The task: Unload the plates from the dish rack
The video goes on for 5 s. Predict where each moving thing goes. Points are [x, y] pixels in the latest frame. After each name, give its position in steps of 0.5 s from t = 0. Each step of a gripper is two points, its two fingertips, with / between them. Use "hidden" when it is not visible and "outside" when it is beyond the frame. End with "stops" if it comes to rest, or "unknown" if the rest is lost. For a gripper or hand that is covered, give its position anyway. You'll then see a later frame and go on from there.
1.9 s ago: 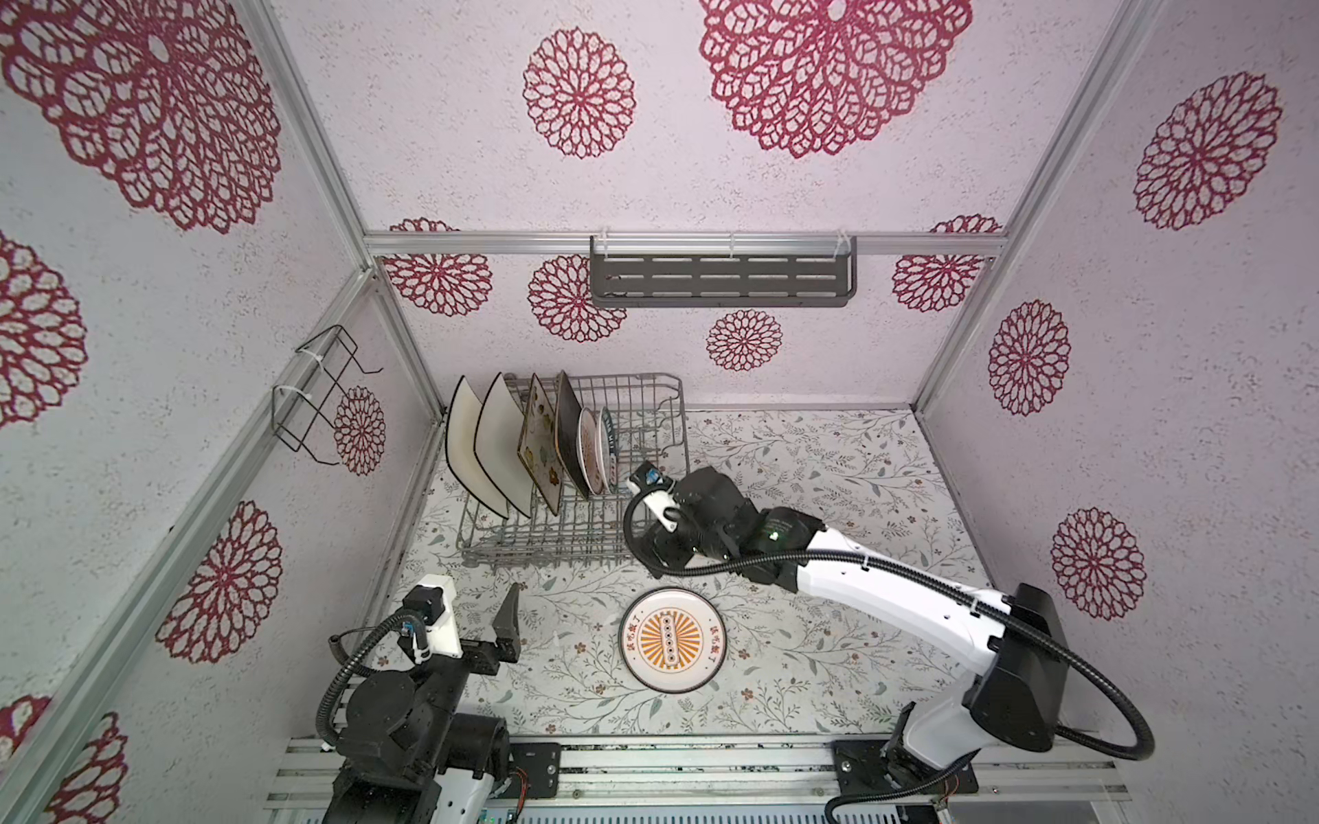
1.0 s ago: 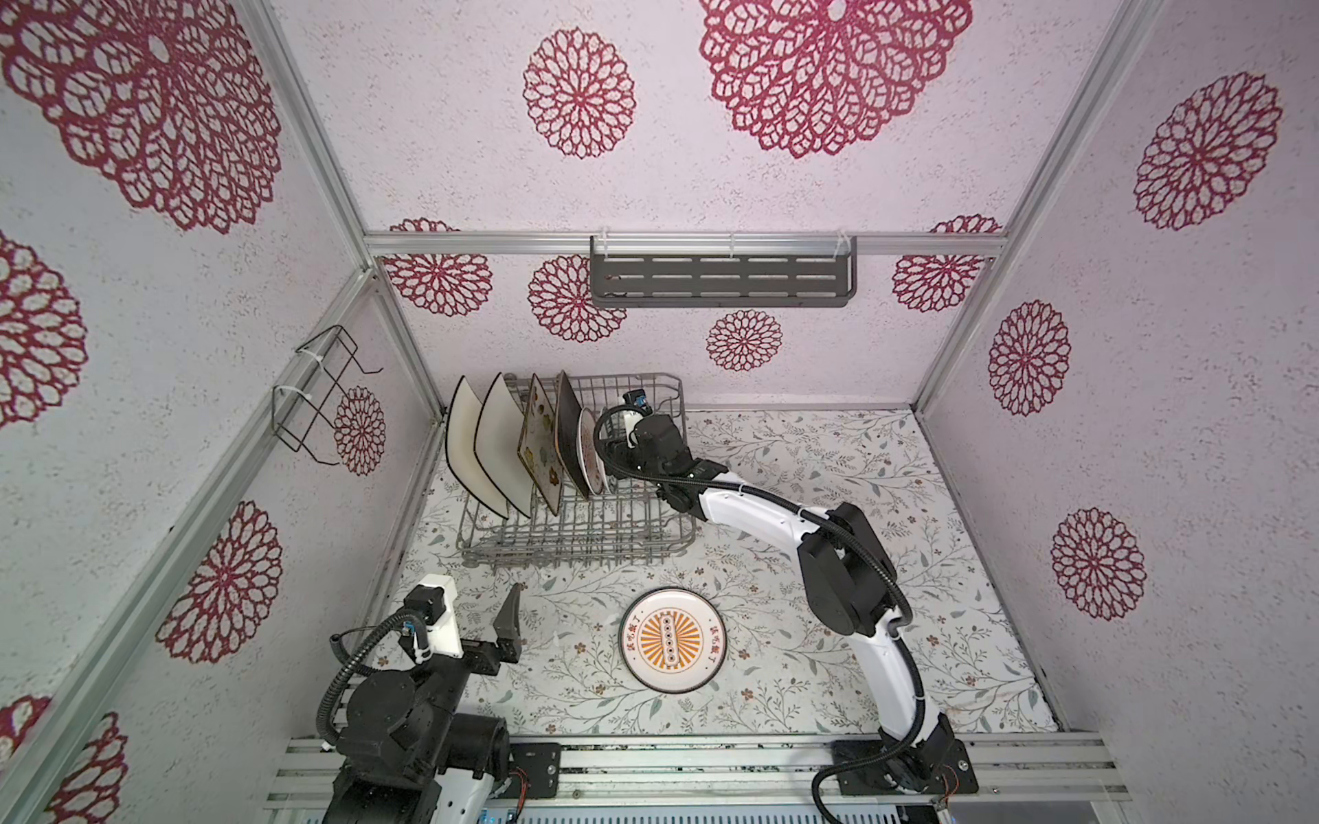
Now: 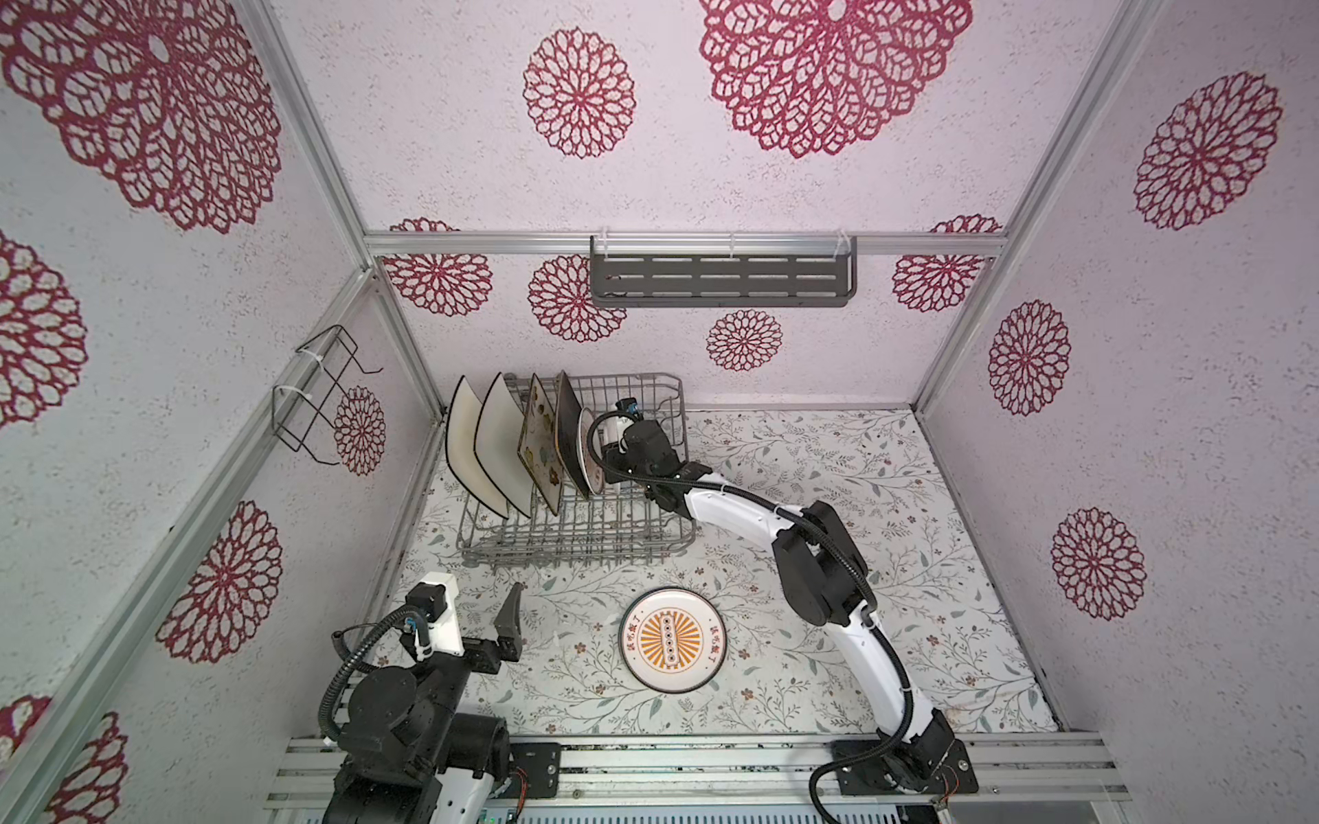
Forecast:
white plate with dark green rim: [608, 447] [612, 441] [629, 408] [668, 409] [689, 498] [699, 577] [692, 621] [686, 652] stops
robot's right gripper: [603, 447]/[612, 445] [609, 447]/[614, 446] [625, 418]/[630, 417] [662, 413]/[667, 409] [696, 525]/[700, 520] [701, 611]/[703, 604] [695, 668]/[694, 662] [693, 685]/[692, 679] [691, 699]/[689, 694] [694, 692]/[691, 683] [696, 696]/[690, 674]

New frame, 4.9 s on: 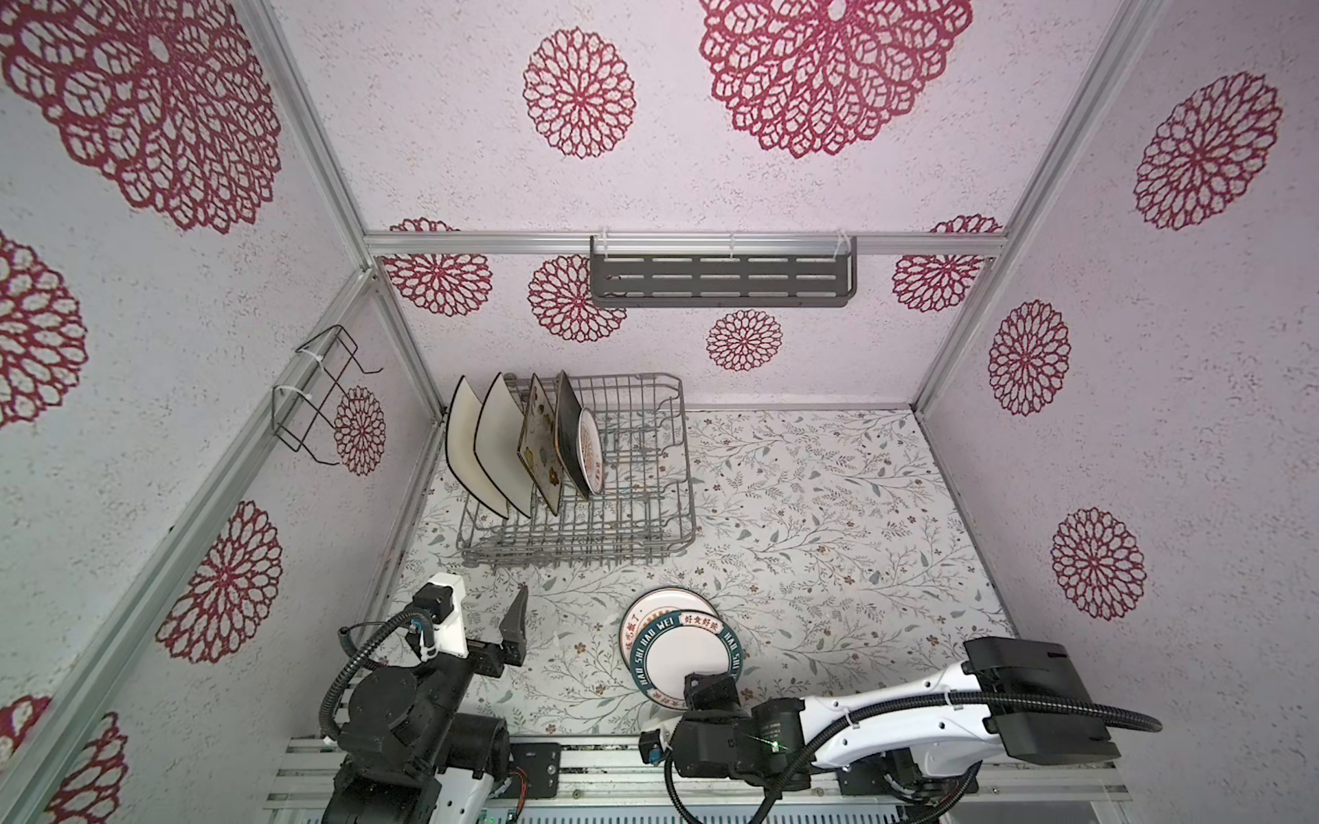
robot's right gripper: [695, 696]/[690, 676] [694, 695]/[687, 667] [693, 697]/[686, 663] [694, 695]/[687, 657] [690, 692]/[683, 652] [690, 696]/[681, 649] [690, 694]/[681, 646] [684, 702]/[675, 641] [629, 615]/[650, 555] [565, 504]/[601, 474] [567, 473]/[602, 456]

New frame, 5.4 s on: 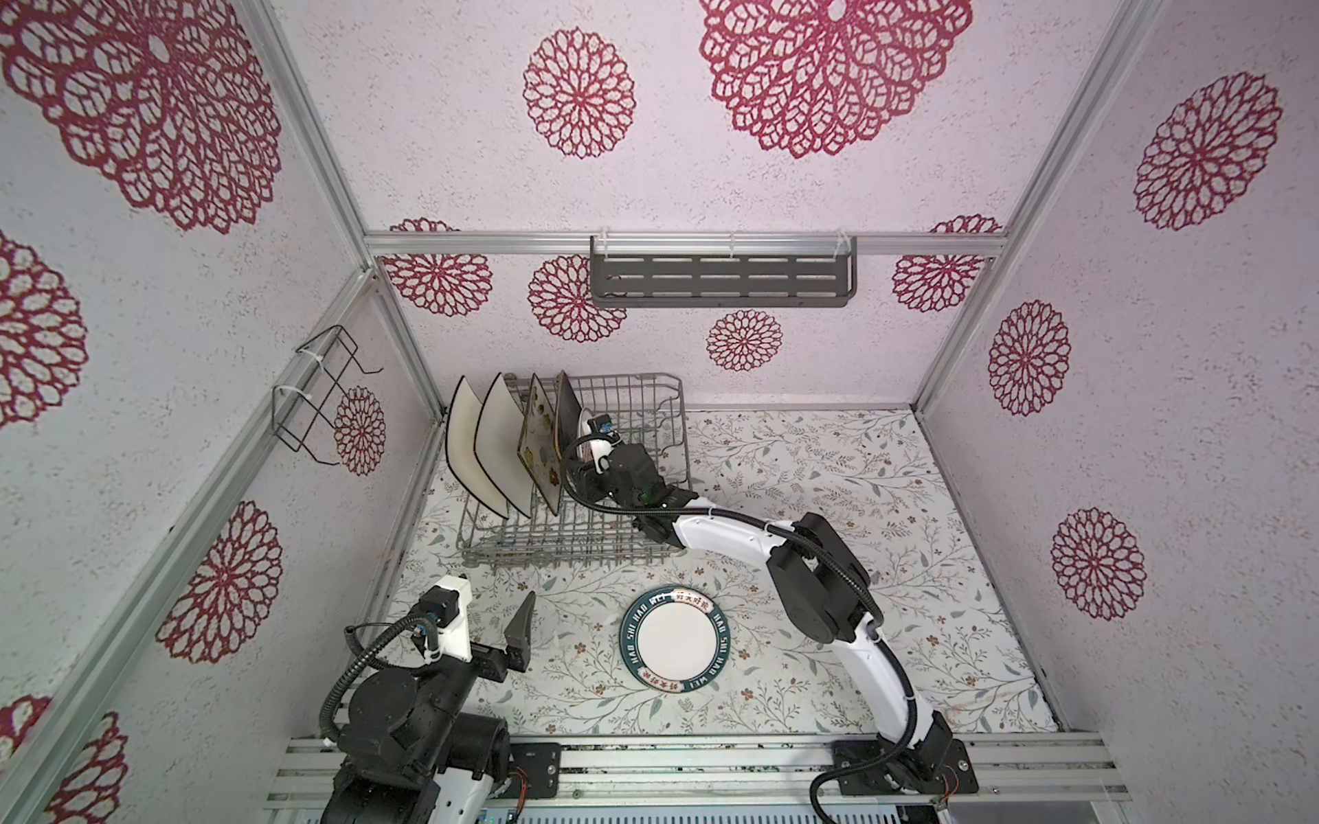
white plate with orange sunburst: [591, 451] [591, 451] [591, 451] [598, 451] [626, 417] [662, 399] [708, 457] [694, 561] [686, 616] [681, 639] [680, 649]
robot's right gripper: [567, 461]/[593, 450] [572, 455]/[584, 451] [584, 448]/[588, 446] [590, 455]/[594, 454] [612, 428]/[616, 427] [662, 406]/[666, 403] [711, 497]/[715, 493] [696, 610]/[697, 605] [693, 668]/[692, 663] [695, 685]/[693, 681] [691, 693]/[690, 689]

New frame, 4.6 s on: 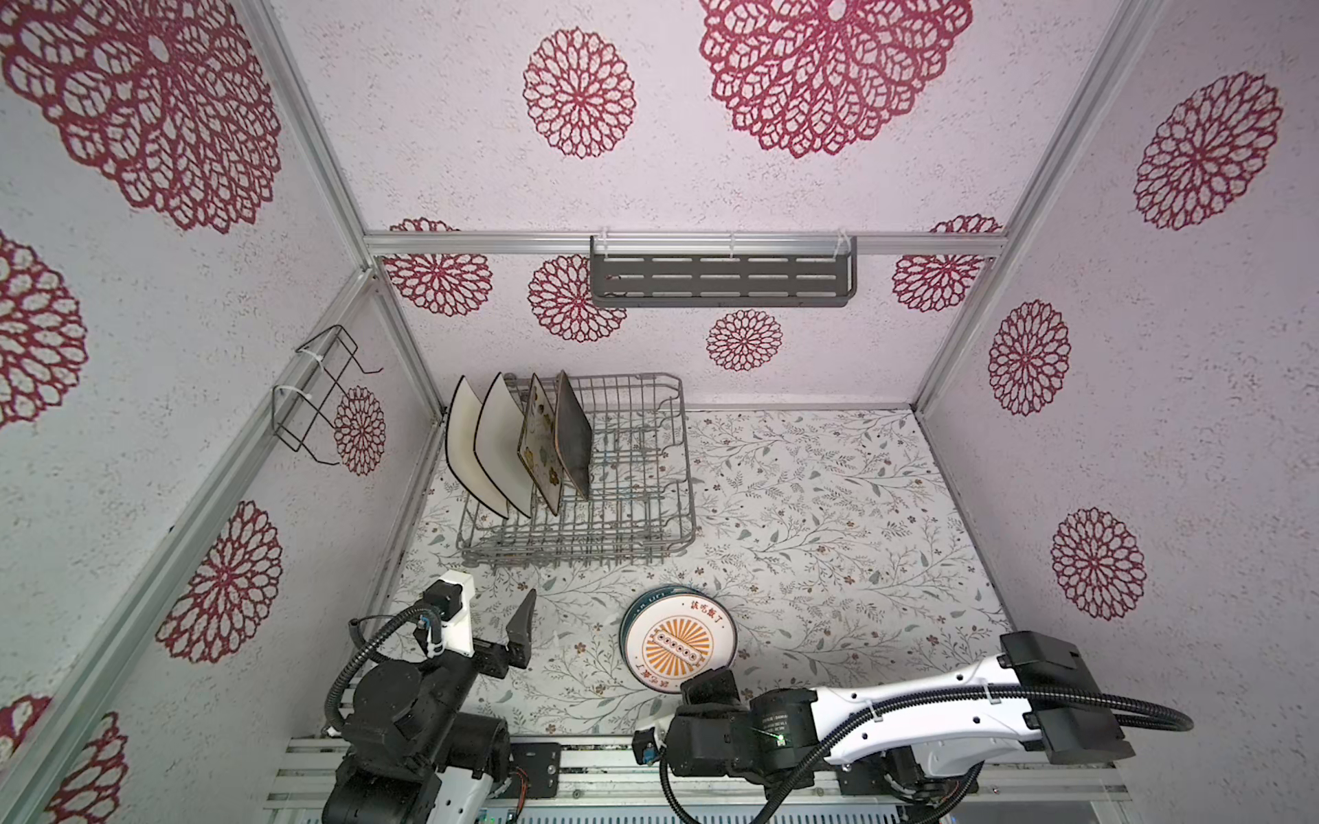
robot's right gripper: [691, 688]/[690, 683] [690, 692]/[688, 687] [689, 694]/[684, 681] [690, 695]/[683, 674] [691, 692]/[684, 667] [688, 688]/[679, 661] [669, 682]/[663, 626] [649, 608]/[671, 544] [625, 517]/[664, 469] [590, 480]/[630, 443] [560, 490]/[594, 456]

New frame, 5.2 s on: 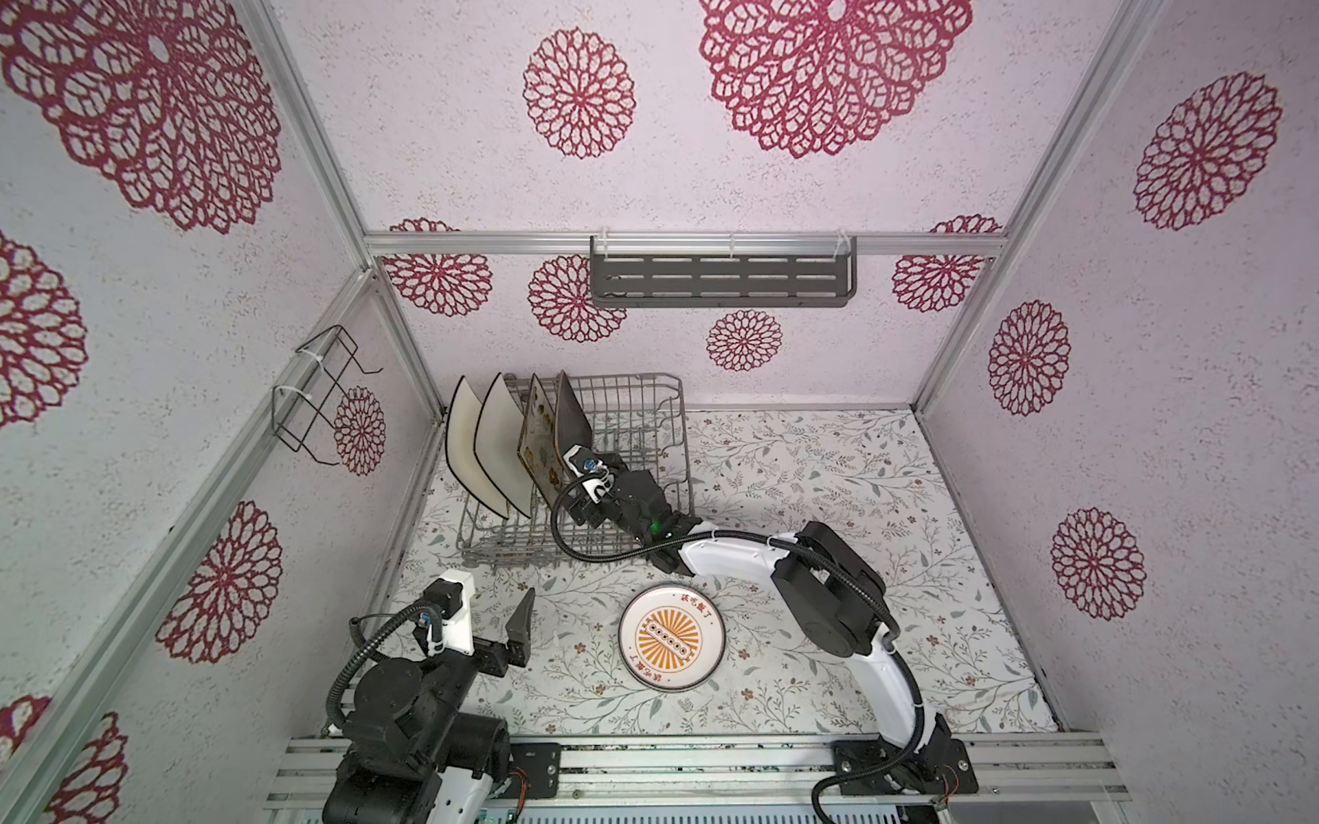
black square plate: [573, 435] [573, 435] [575, 431] [572, 428] [569, 430] [570, 436] [577, 437] [593, 424] [607, 422] [605, 445] [606, 460]
robot's left gripper: [471, 575]/[534, 590] [471, 574]/[535, 588] [472, 573]/[535, 588] [472, 573]/[536, 588] [471, 573]/[534, 587] [468, 574]/[532, 588] [465, 575]/[530, 587] [459, 576]/[525, 587] [454, 523]/[519, 525] [476, 424]/[526, 416] [509, 442]/[537, 413]
robot's right gripper: [557, 486]/[590, 455] [555, 468]/[588, 443] [558, 459]/[571, 449] [568, 452]/[575, 448] [574, 452]/[580, 449] [579, 456]/[584, 454] [581, 453]/[585, 450] [596, 436]/[600, 432] [604, 431]/[608, 426] [588, 466]/[590, 459] [588, 512]/[587, 507]

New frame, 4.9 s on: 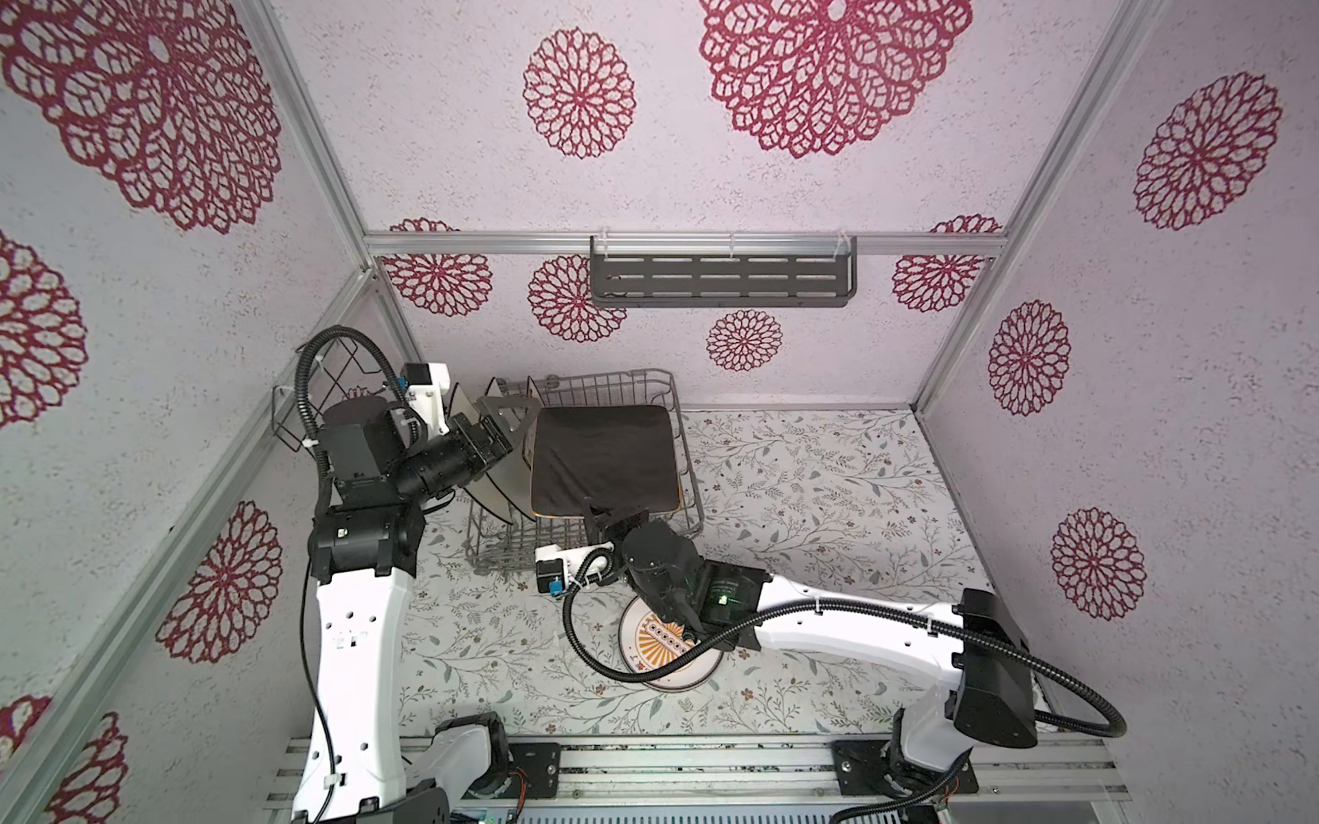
black square plate: [604, 461] [614, 455] [618, 451] [620, 453] [622, 457] [635, 457] [651, 457] [668, 455] [676, 452] [703, 459] [750, 475]
robot's left gripper: [509, 430]/[536, 404] [516, 461]/[541, 436] [552, 464]/[567, 449] [572, 461]/[580, 453] [582, 460]/[586, 456] [595, 460]/[598, 456] [613, 454]/[615, 450] [632, 451]/[634, 448] [629, 450]/[631, 446] [675, 451]/[678, 447] [719, 457]/[722, 454]
robot's right gripper: [585, 506]/[585, 501] [598, 506]/[597, 501] [598, 507]/[597, 502] [599, 509]/[598, 504] [602, 510]/[602, 506] [615, 508]/[614, 504] [630, 507]/[629, 497] [650, 506]/[655, 476] [698, 526]/[732, 471] [815, 497]/[881, 471] [846, 476]/[896, 484]

